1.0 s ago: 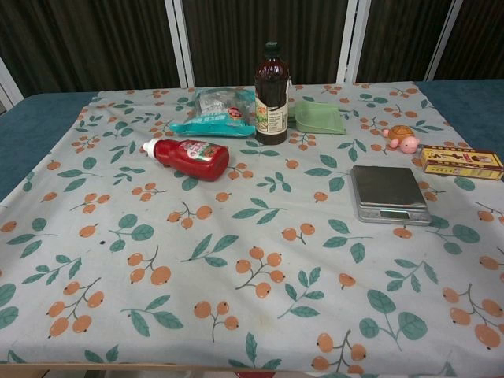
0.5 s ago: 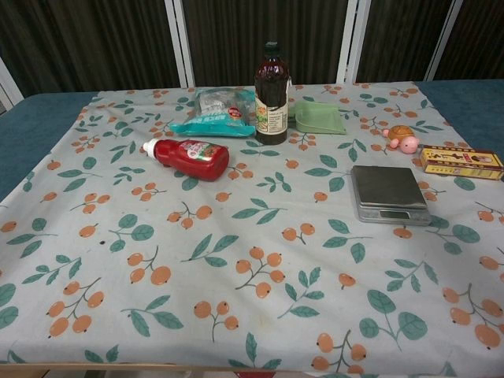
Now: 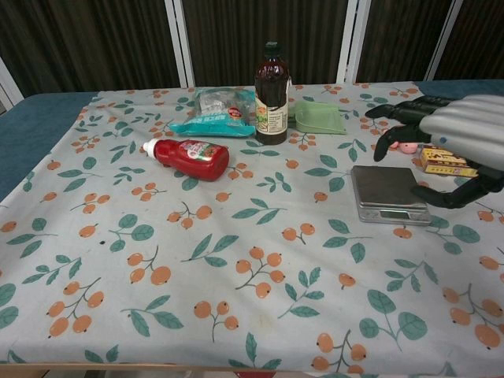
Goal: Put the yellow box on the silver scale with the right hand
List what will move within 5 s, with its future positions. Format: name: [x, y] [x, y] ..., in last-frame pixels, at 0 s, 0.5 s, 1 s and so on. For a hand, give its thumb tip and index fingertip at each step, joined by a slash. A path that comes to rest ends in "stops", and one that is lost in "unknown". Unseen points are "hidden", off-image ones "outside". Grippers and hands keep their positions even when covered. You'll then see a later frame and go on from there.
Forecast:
yellow box: [461, 162] [461, 162] [461, 162] [461, 162] [461, 162] [461, 162] [461, 162] [461, 162] [463, 162] [463, 155] [438, 135]
right robot hand: [412, 190]/[377, 159] [391, 223]/[369, 208] [386, 223]/[367, 210] [384, 224]/[365, 212] [387, 218]/[364, 201] [432, 194]/[404, 153] [483, 180]/[458, 119] [478, 183]/[457, 127] [464, 183]/[449, 145] [457, 171]/[449, 141] [433, 152]/[423, 119]

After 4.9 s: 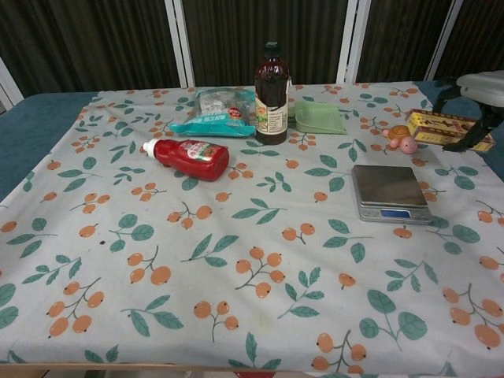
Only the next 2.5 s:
yellow box: [450, 131] [389, 150] [389, 172] [387, 178] stops
right robot hand: [444, 148]/[436, 115] [387, 169]/[371, 137] [392, 189]/[371, 154] [402, 187]/[370, 142] outside outside

